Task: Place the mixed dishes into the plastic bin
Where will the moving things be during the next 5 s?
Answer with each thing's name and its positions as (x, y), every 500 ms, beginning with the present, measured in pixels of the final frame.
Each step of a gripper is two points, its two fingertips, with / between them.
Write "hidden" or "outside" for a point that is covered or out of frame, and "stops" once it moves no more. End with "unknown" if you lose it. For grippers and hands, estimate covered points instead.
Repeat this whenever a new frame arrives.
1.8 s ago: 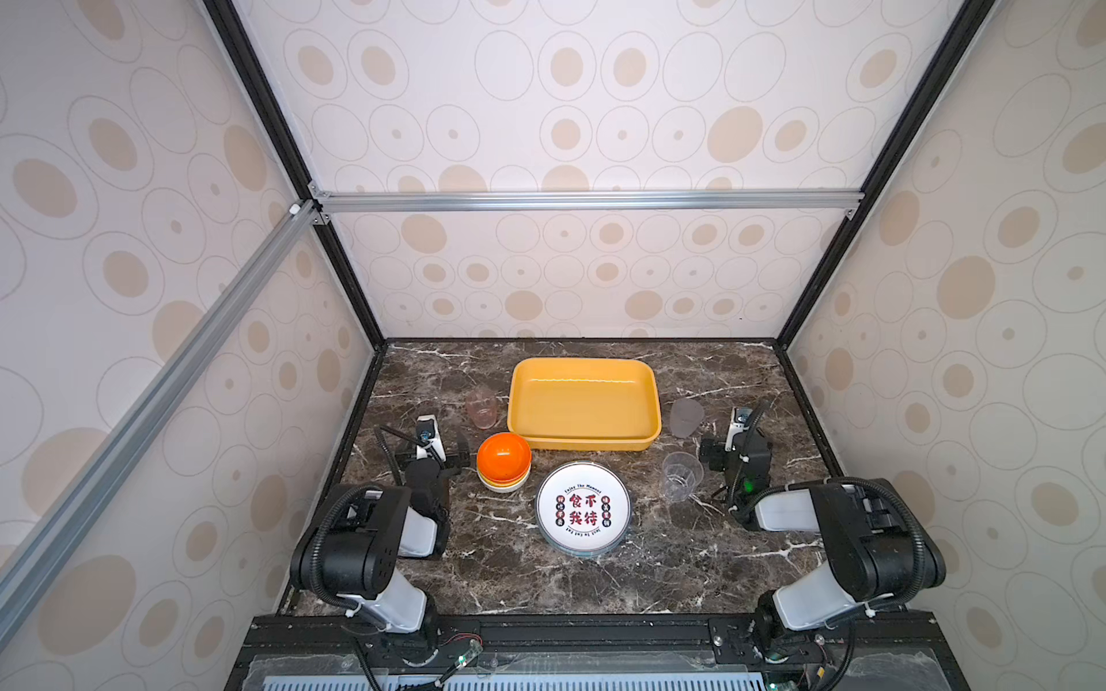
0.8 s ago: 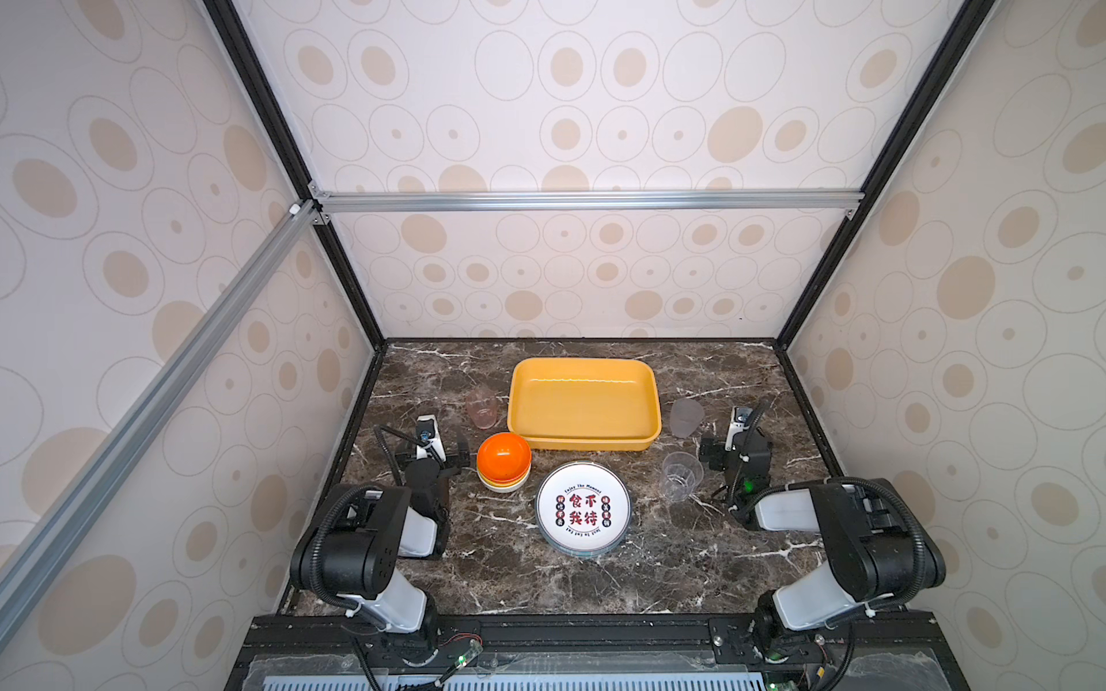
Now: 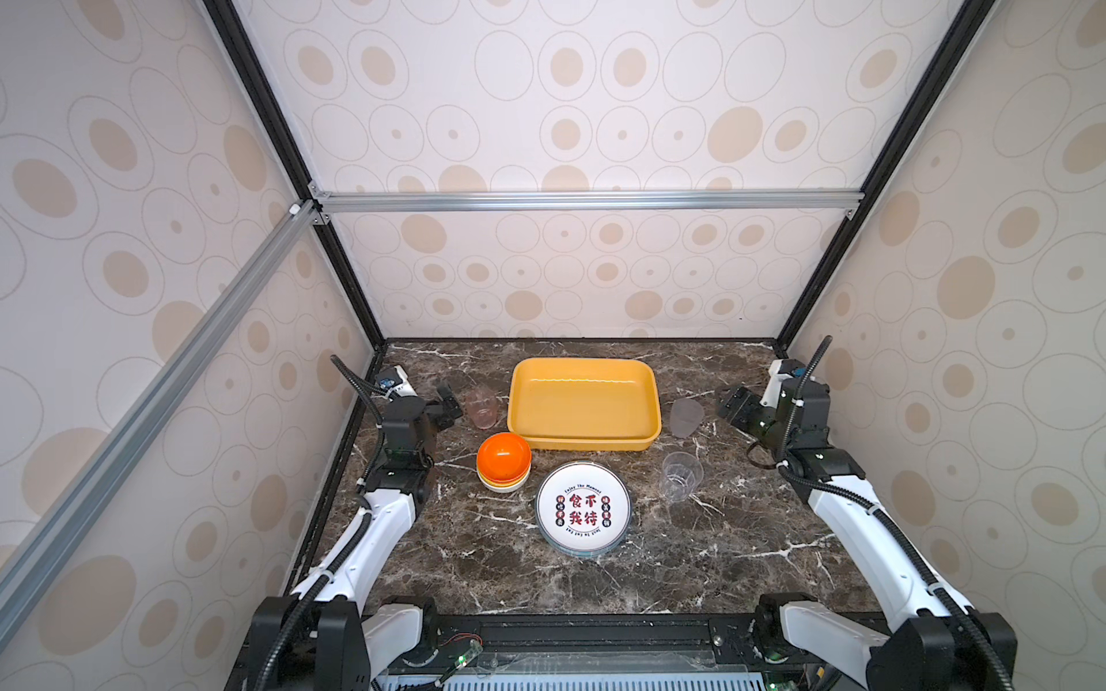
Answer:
robot's left gripper: (405, 401)/(445, 382) (478, 447)/(496, 439) (520, 500)/(538, 492) (528, 513)/(545, 506) stops
robot's right gripper: (720, 388)/(750, 402) (660, 431)/(676, 437) (630, 476)/(649, 479) (621, 489)/(638, 491) (616, 485)/(631, 487) (613, 483)/(625, 484) stops

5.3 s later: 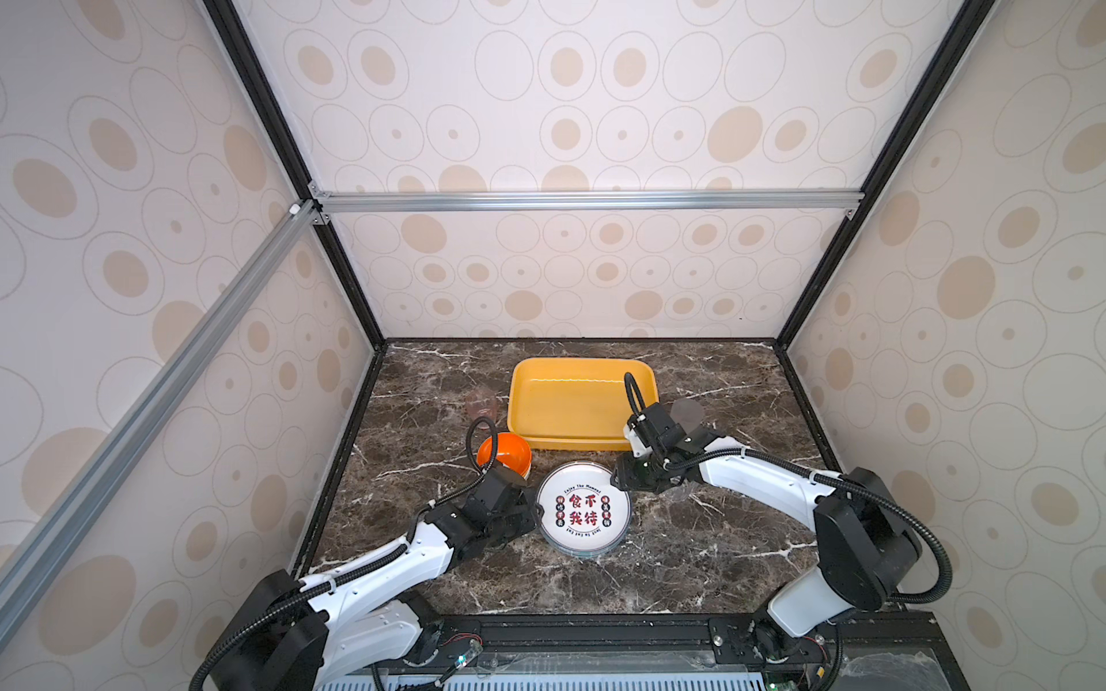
white plate with red characters: (582, 508) (582, 508) (581, 508) (576, 510) (572, 511) (570, 511) (570, 510) (570, 506) (582, 483) (588, 474) (588, 463)
robot's left gripper: (527, 519)/(542, 511) (526, 519)/(542, 511) (525, 521)/(541, 513) (524, 522)/(540, 514) (525, 522)/(539, 515) (529, 521)/(533, 518) (532, 514)/(533, 513) (531, 510)/(533, 509) (540, 486)/(542, 485) (546, 476)/(547, 475) (548, 467)/(549, 466)
robot's right gripper: (608, 480)/(625, 481) (609, 483)/(623, 484) (607, 483)/(620, 484) (604, 487)/(615, 488) (605, 489)/(610, 490) (604, 490)/(610, 491) (601, 488)/(613, 489) (609, 469)/(623, 471) (627, 459)/(642, 464) (624, 456)/(635, 462) (625, 452)/(629, 454)

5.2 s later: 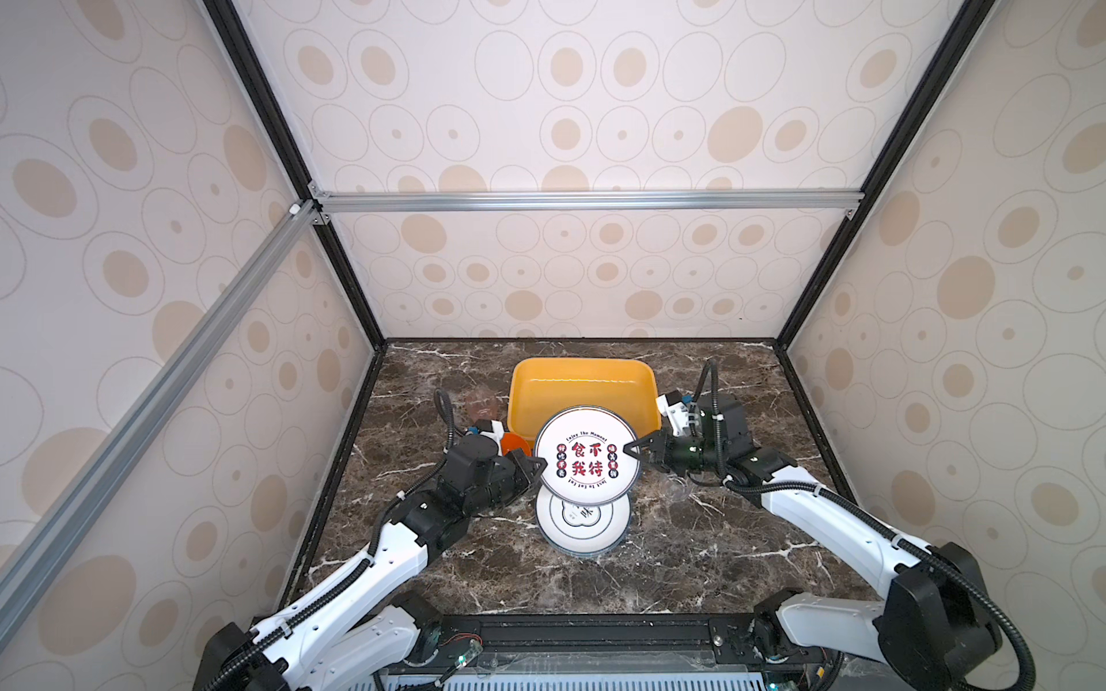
white plate with red characters: (588, 458) (582, 435) (571, 407) (565, 398) stops
robot's left gripper: (544, 464)/(545, 463) (524, 449)/(538, 435) (509, 443)/(530, 427) (504, 446)/(525, 430) (503, 452)/(525, 435) (503, 453)/(524, 436) (503, 455)/(524, 438) (502, 456)/(523, 439) (504, 466)/(525, 451) (526, 486)/(546, 476) (533, 514)/(555, 506)
robot's right gripper: (625, 449)/(626, 449) (621, 430)/(622, 430) (607, 399)/(608, 400) (595, 391)/(596, 391) (592, 393)/(592, 394) (588, 394)/(589, 395) (585, 393)/(591, 398) (590, 398)/(599, 405) (602, 381)/(615, 388) (608, 433)/(626, 437) (609, 469)/(627, 470)

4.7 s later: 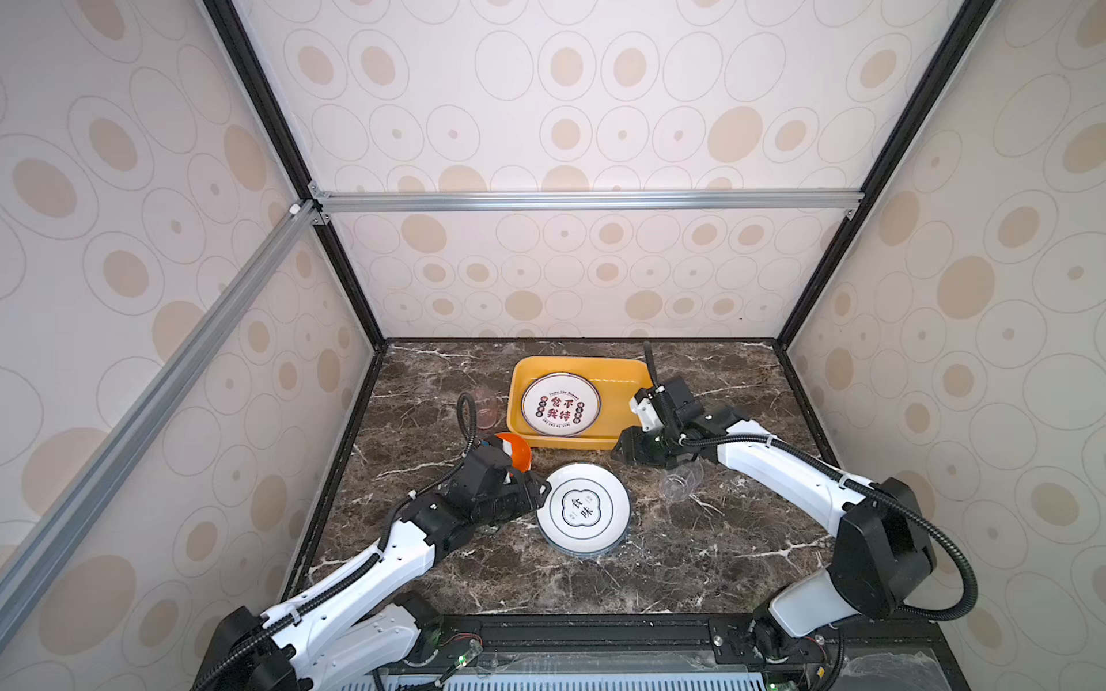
robot's left gripper: (529, 496)/(550, 487) (532, 520)/(554, 512) (532, 520)/(554, 512) (533, 519)/(554, 511) (533, 521)/(554, 513) (532, 522)/(553, 514) (531, 524)/(552, 515) (530, 524)/(552, 516) (530, 525)/(552, 516) (531, 525)/(550, 518) (533, 527)/(544, 522)
robot's right gripper: (610, 453)/(628, 456) (608, 476)/(626, 477) (604, 482)/(623, 483) (603, 483)/(621, 484) (602, 484)/(617, 484) (603, 482)/(621, 482) (606, 485)/(622, 485) (607, 485)/(620, 485) (604, 488)/(615, 488) stops

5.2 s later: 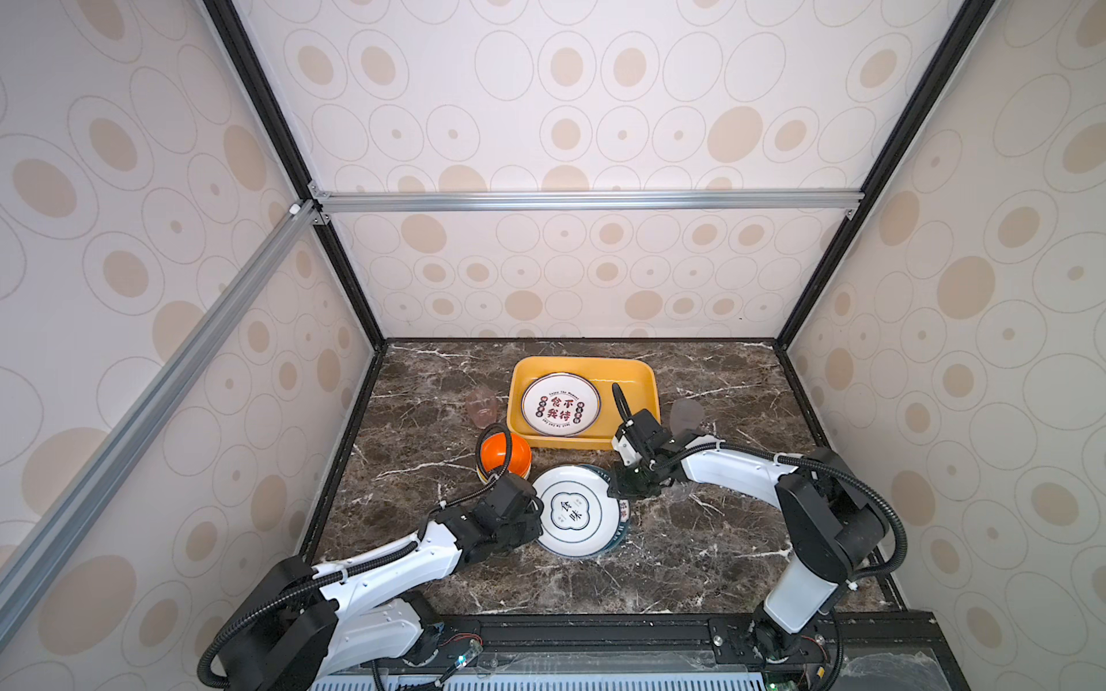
white plate with black emblem: (572, 510) (573, 508) (574, 501) (579, 479) (587, 459) (594, 449) (596, 441) (593, 423) (588, 406) (580, 404) (576, 402)
robot's left gripper: (533, 526)/(540, 524) (537, 517)/(540, 515) (535, 514)/(537, 513) (539, 482)/(541, 481) (545, 467)/(546, 466) (554, 458)/(555, 457) (551, 454)/(559, 449) (538, 449)/(553, 437) (527, 454)/(544, 443) stops
robot's right gripper: (605, 493)/(610, 493) (603, 492)/(613, 492) (607, 472)/(620, 473) (629, 450)/(642, 454) (638, 449)/(649, 454) (635, 442)/(642, 445) (639, 439)/(640, 440) (639, 435)/(640, 435) (625, 402)/(626, 403) (613, 396)/(614, 397) (607, 396)/(608, 397)

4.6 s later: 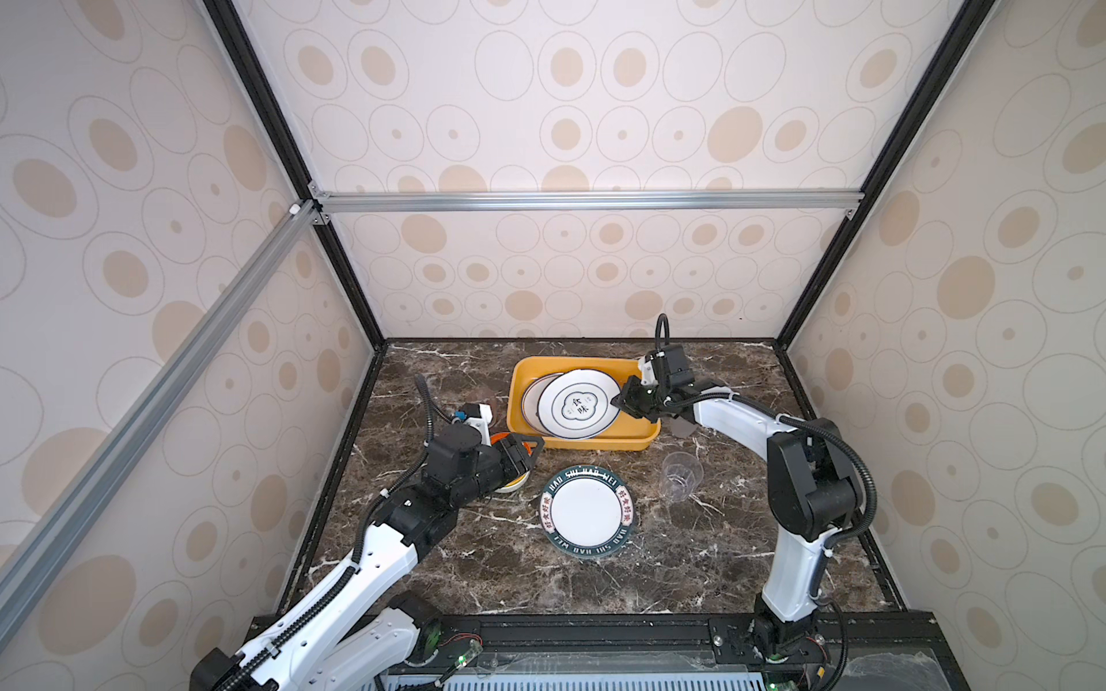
robot's left gripper: (525, 453)/(542, 441) (525, 455)/(542, 443) (524, 457)/(542, 446) (524, 460)/(541, 448) (523, 462)/(541, 450) (523, 462)/(541, 450) (525, 462)/(542, 450) (525, 464)/(542, 452) (523, 474)/(542, 462) (537, 500)/(560, 492) (533, 521)/(556, 513)
robot's right gripper: (612, 398)/(613, 399) (607, 396)/(608, 397) (605, 396)/(606, 397) (600, 394)/(601, 395) (596, 393)/(597, 394) (593, 391)/(598, 395) (596, 397)/(603, 402) (601, 395)/(609, 400) (617, 404)/(628, 409) (625, 448)/(641, 452) (612, 476)/(629, 477)

